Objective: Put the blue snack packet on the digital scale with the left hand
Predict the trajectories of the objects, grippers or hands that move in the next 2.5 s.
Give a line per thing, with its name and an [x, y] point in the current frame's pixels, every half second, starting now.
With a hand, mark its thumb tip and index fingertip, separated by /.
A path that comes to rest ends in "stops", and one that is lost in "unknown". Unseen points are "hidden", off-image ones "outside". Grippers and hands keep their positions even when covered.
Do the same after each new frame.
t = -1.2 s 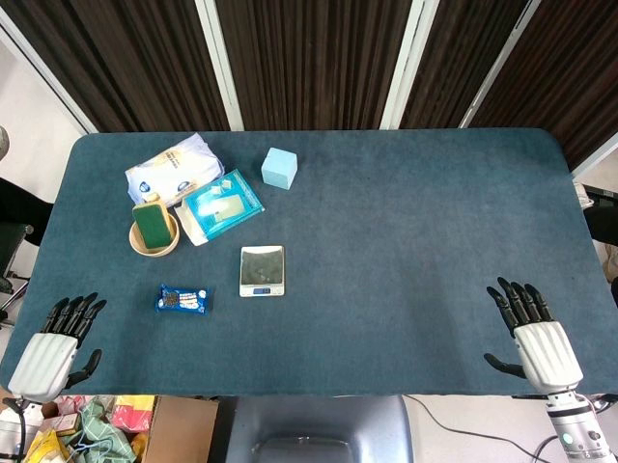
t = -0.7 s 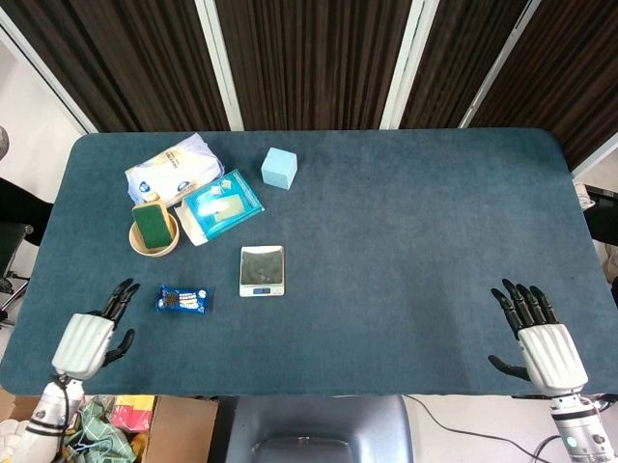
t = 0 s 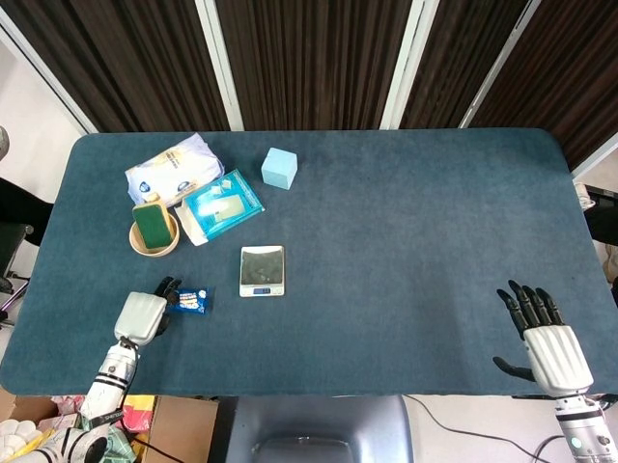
blue snack packet: [182, 299] [193, 291] [235, 272] [253, 265] [262, 261] [262, 261]
left robot hand: [168, 314]/[181, 281] [182, 304]/[188, 279] [222, 286]/[229, 261] [240, 280]/[247, 251] [250, 277]/[258, 242] [188, 296]/[198, 254]

